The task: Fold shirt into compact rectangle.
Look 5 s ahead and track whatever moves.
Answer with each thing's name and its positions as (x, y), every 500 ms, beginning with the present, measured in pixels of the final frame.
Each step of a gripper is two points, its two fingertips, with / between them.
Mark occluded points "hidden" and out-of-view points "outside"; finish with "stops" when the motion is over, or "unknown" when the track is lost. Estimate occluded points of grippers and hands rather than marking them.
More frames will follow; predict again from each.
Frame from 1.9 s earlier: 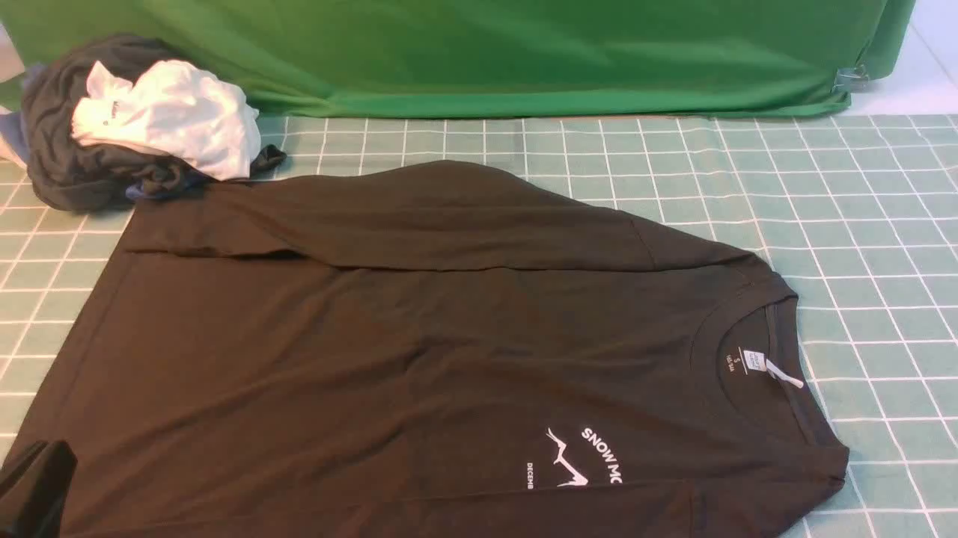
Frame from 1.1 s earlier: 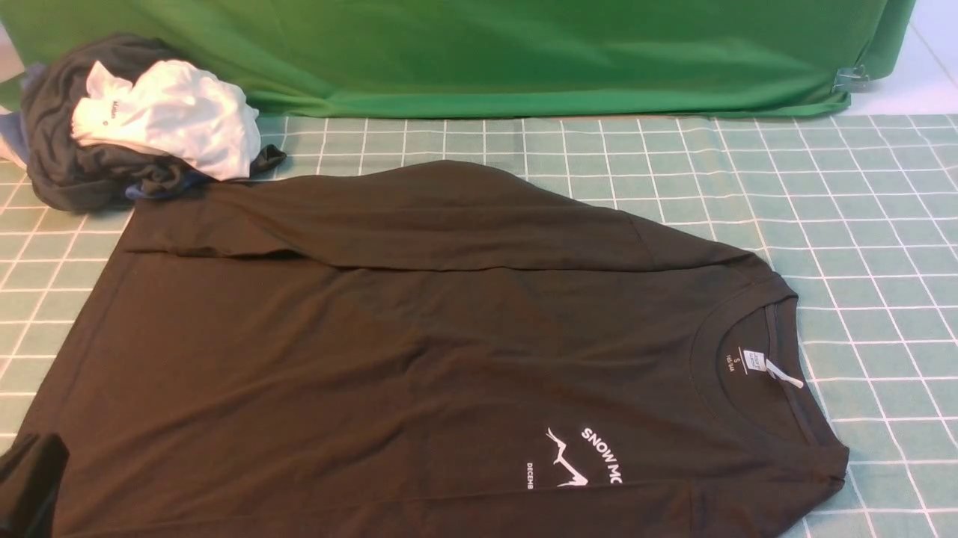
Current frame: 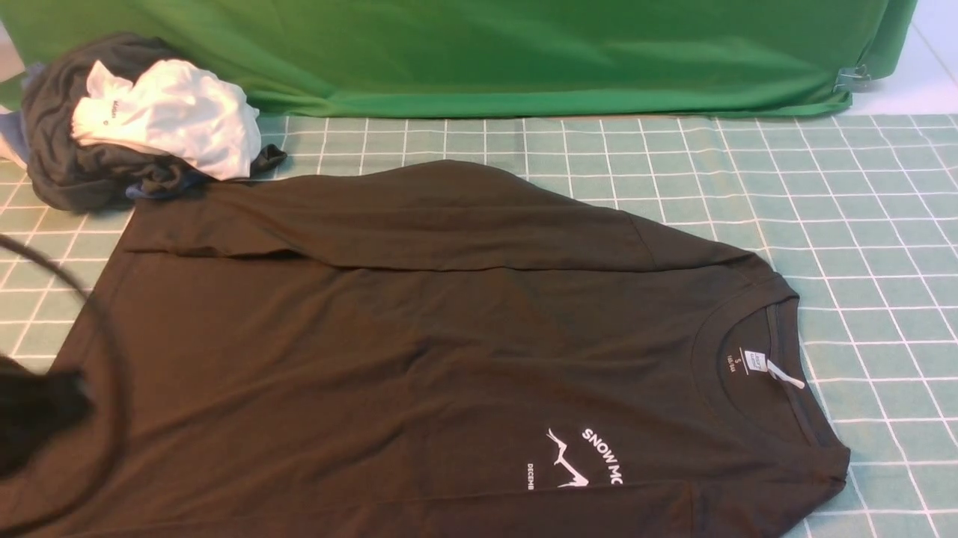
robot's left gripper: (52, 380)/(55, 379) (67, 518)/(70, 518) outside (20, 511)/(101, 521) outside outside (49, 449)/(50, 449) (56, 333)/(57, 334) (75, 342)/(116, 346) (102, 370)/(170, 375) (135, 380)/(141, 381)

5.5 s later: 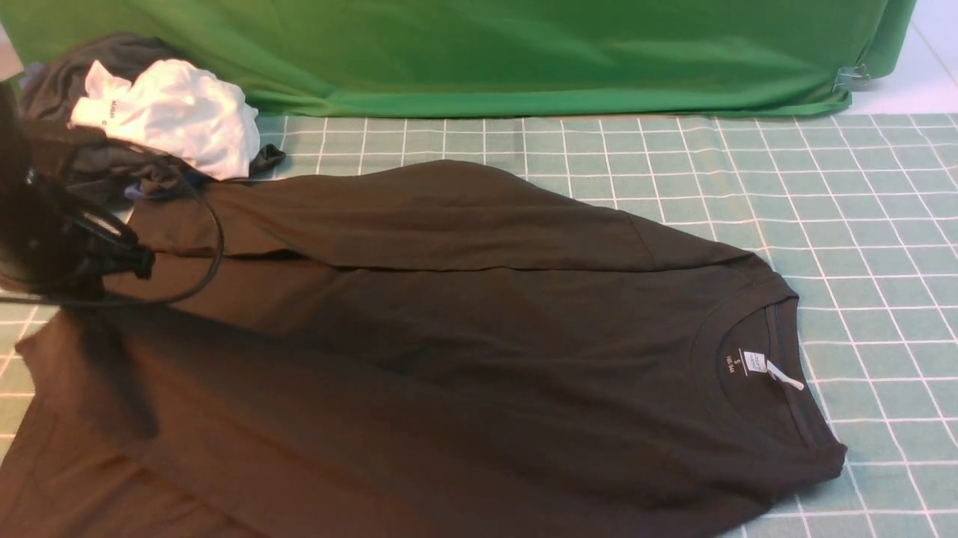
dark long-sleeve shirt: (412, 375) (408, 373) (407, 372) (407, 372) (407, 372) (407, 372) (407, 372) (438, 374) (505, 379) (587, 383) (621, 383)
robot's left gripper: (80, 300)/(87, 300) (88, 241)/(94, 242) (64, 244)/(118, 252) (119, 244)/(125, 243) (186, 355)/(186, 355) (154, 406)/(154, 406) (154, 402)/(154, 402) (147, 403)/(147, 403) (141, 398)/(141, 398) (126, 399)/(127, 399) (128, 400)/(129, 400)
robot's right gripper: outside outside (956, 304)/outside (907, 365)/(927, 362) (825, 308)/(889, 306) (762, 354)/(819, 345) (769, 356)/(802, 350) (803, 361)/(807, 360) (892, 351)/(897, 350) outside outside

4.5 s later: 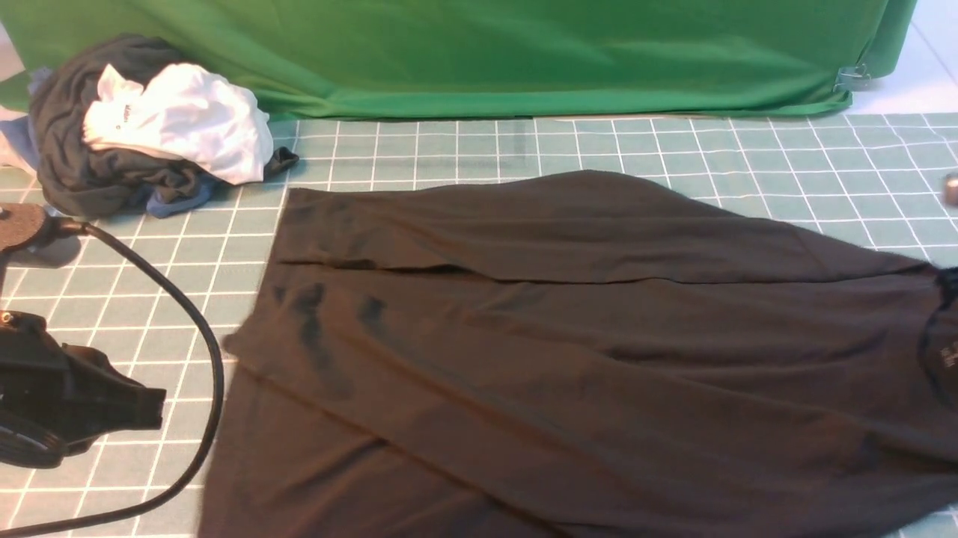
dark long-sleeve shirt: (587, 383) (621, 383) (635, 383) (635, 383) (635, 383) (635, 383) (634, 383) (632, 387) stops
robot's left gripper: (126, 399)/(127, 399) (128, 400)/(129, 400) (196, 315)/(197, 315) (307, 245)/(316, 244) (313, 256)/(361, 255) (341, 246)/(365, 246) (337, 232)/(337, 232) (317, 267)/(317, 267) (327, 440)/(328, 440) (287, 466)/(325, 468) outside

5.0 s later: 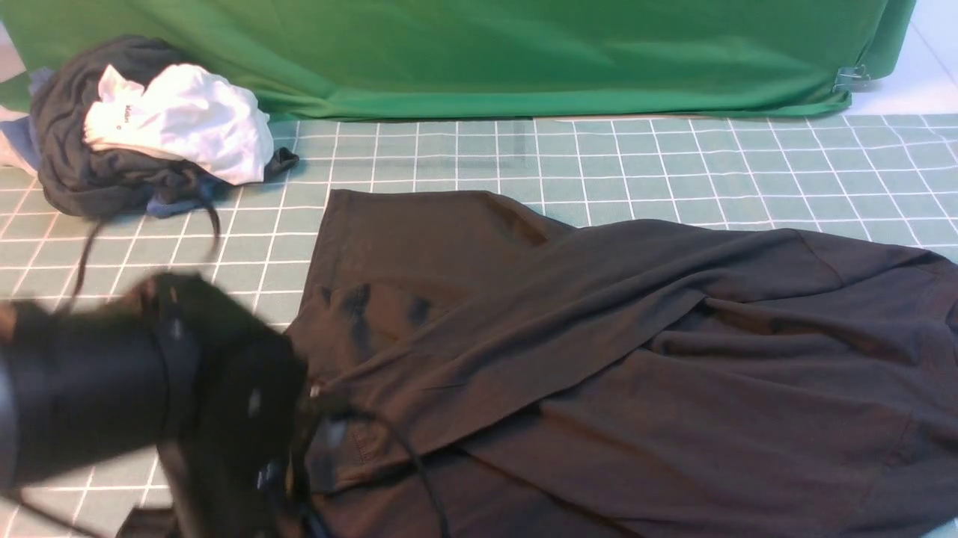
dark long-sleeve shirt: (632, 393) (632, 393) (632, 393) (627, 396) (627, 396) (627, 396) (627, 396) (623, 384) (613, 354) (605, 329) (605, 329)
robot's left gripper: outside outside outside outside outside outside outside (237, 513)/(239, 512) (240, 333)/(242, 332) (286, 186)/(288, 186) (333, 287)/(338, 287)
robot's right gripper: outside outside outside outside (854, 516)/(873, 482) outside outside (753, 521)/(754, 514) (763, 371)/(764, 366) (733, 263)/(736, 259) (724, 281)/(726, 277)

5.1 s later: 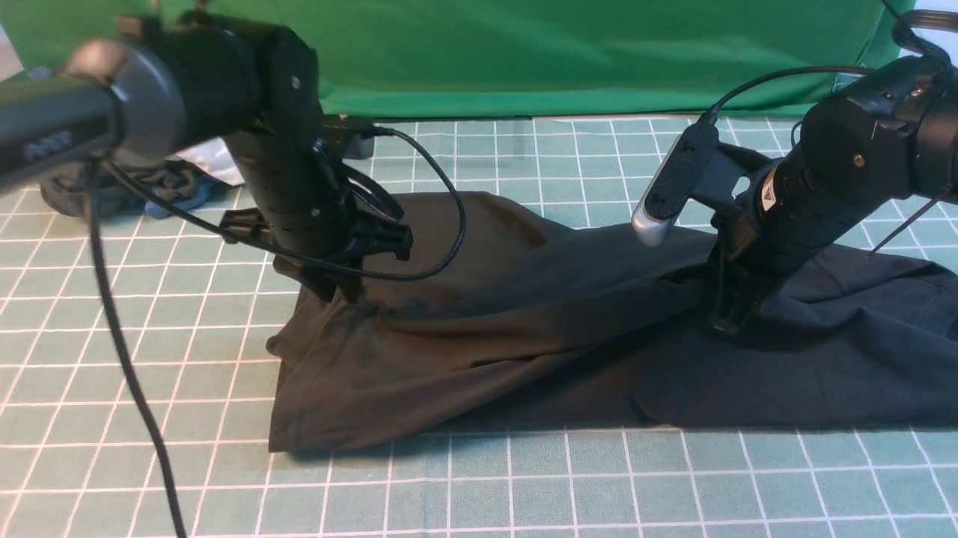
dark long-sleeve shirt: (605, 329) (605, 329) (605, 329) (602, 308) (599, 284) stops
robot's left gripper: (334, 291)/(349, 293) (336, 304)/(393, 314) (362, 313)/(364, 314) (328, 189)/(329, 189) (322, 152)/(323, 152) (328, 160)/(330, 160) (278, 149)/(304, 151) (336, 186)/(338, 186) (381, 323)/(381, 323) (372, 330)/(372, 330) (372, 329)/(373, 329)
robot's right gripper: (724, 281)/(726, 277) (721, 284)/(723, 280) (720, 284)/(723, 280) (707, 237)/(709, 233) (684, 197)/(687, 193) (648, 198)/(661, 180) (674, 170)/(700, 139) (904, 162)/(906, 161) (868, 268)/(901, 260) (855, 275)/(887, 266) (872, 276)/(875, 276)

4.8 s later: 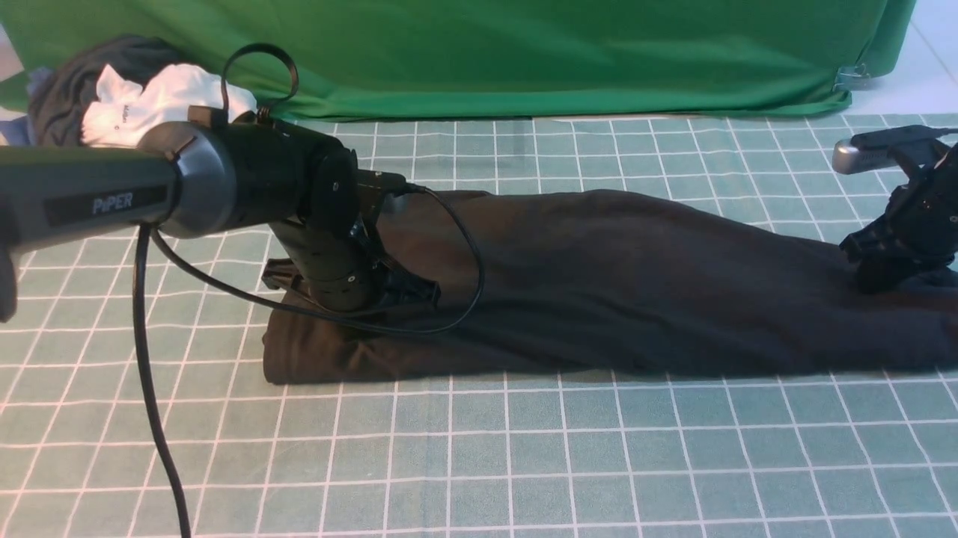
dark long-sleeve shirt: (602, 290) (603, 290) (605, 290) (605, 290) (605, 290) (605, 290) (605, 290) (605, 290) (608, 290) (627, 288) (627, 282)
robot's left gripper: (372, 329)/(373, 329) (372, 329)/(373, 329) (373, 329)/(373, 329) (367, 302)/(368, 302) (314, 290)/(315, 291) (335, 341)/(336, 341) (328, 338)/(329, 338) (288, 301)/(289, 301) (268, 323)/(269, 323) (228, 300)/(229, 301) (210, 277)/(211, 277)
robot's right gripper: (863, 286)/(875, 282) (900, 235)/(903, 235) (909, 224)/(914, 223) (944, 201)/(951, 200) outside (934, 302)/(947, 303) outside outside outside outside outside

